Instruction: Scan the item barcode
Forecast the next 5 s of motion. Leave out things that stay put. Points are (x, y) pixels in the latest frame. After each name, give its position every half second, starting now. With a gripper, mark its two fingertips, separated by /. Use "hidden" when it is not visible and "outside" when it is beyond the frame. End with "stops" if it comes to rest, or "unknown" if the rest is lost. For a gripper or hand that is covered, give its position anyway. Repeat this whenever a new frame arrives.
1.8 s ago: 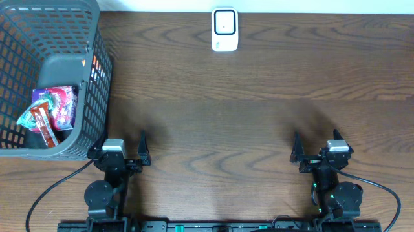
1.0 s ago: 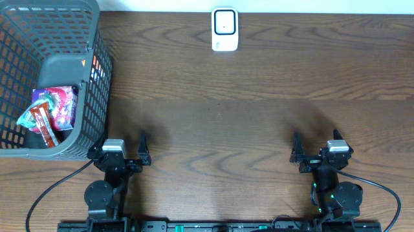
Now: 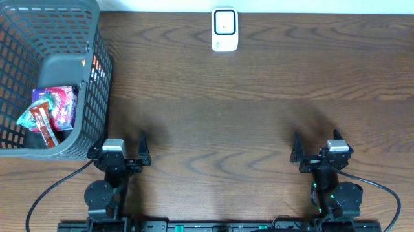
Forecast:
robot's left gripper: (109, 131)/(144, 133) (109, 131)/(144, 133) (109, 131)/(144, 133) (109, 131)/(144, 133) (109, 131)/(144, 133) (109, 131)/(144, 133) (109, 131)/(144, 133) (125, 130)/(157, 137) (146, 132)/(175, 162) (94, 75)/(140, 99) outside/(15, 3)

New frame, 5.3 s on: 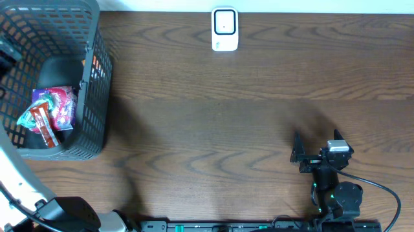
red-orange snack bar: (45, 125) (45, 125) (46, 125) (48, 125) (43, 115) (14, 66) (22, 24) (103, 20) (163, 37) (213, 58) (243, 78)
robot's left gripper: outside/(15, 44) (20, 114)/(53, 96) (32, 131)/(63, 115) (48, 124)/(51, 122) (47, 122)/(48, 121) outside outside (105, 16)/(106, 16) (199, 35)/(200, 35) (237, 52)/(238, 52) (241, 70)/(242, 71)

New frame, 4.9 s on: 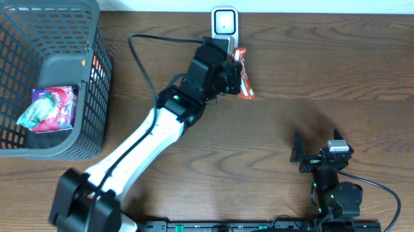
red-orange snack bar: (243, 73) (242, 94) stops
pink and purple square pack: (54, 109) (54, 109) (54, 109) (54, 109) (54, 109) (54, 109) (54, 109) (54, 109) (54, 109) (54, 88) (54, 52)
robot's left gripper: (240, 66)/(241, 66) (235, 86)/(245, 89) (199, 35)/(217, 38) (53, 4)/outside (20, 37)/(57, 20) (15, 58)/(55, 43) outside/(34, 65) (33, 109)/(63, 101) (27, 102)/(51, 98) (38, 108)/(47, 106) (3, 72)/(8, 70)

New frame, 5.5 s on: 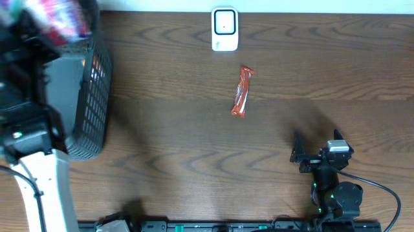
pink and purple square pack: (55, 17) (126, 44) (198, 72) (215, 79) stops
teal packet: (14, 6) (98, 35) (182, 64) (202, 71) stops
robot's left gripper: (24, 14)/(30, 12) (133, 24)/(139, 25) (198, 60)/(205, 61) (196, 61)/(207, 62) (169, 55)/(189, 55) (80, 17)/(107, 8) outside/(15, 43) (19, 65)/(46, 45) (31, 67)/(55, 49) (60, 63)/(85, 50) (71, 76)/(93, 64)

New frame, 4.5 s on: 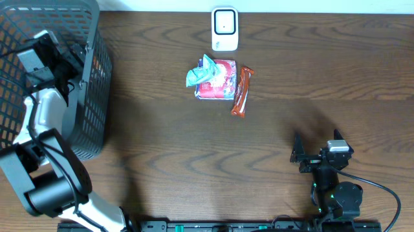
small orange and white packet: (92, 66) (92, 66) (92, 66) (86, 64) (54, 46) (40, 26) (111, 45) (171, 66) (173, 90) (173, 90) hidden
robot's left gripper: (60, 63)/(85, 50) (71, 76)/(93, 64) (78, 74)/(89, 68) (85, 67)/(86, 66) (48, 48)/(49, 47) (17, 21)/(18, 20) (126, 24)/(128, 24) (165, 62)/(166, 62) (166, 69)/(186, 68) (189, 69)/(195, 68) (197, 76)/(202, 76)

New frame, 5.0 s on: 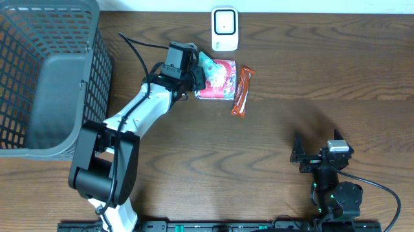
teal packet: (203, 68) (190, 68) stops
robot's left gripper: (197, 76)/(202, 76) (165, 55)/(184, 51) (140, 86)/(173, 80) (135, 115)/(168, 109) stops
robot's right gripper: (297, 132)/(332, 130) (297, 132)/(332, 130) (297, 132)/(332, 130) (297, 132)/(332, 129) (265, 155)/(288, 134) (273, 174)/(293, 138) (284, 131)/(316, 106) (273, 95)/(301, 86) (250, 88)/(274, 86) (227, 106)/(249, 106) (231, 100)/(251, 101)

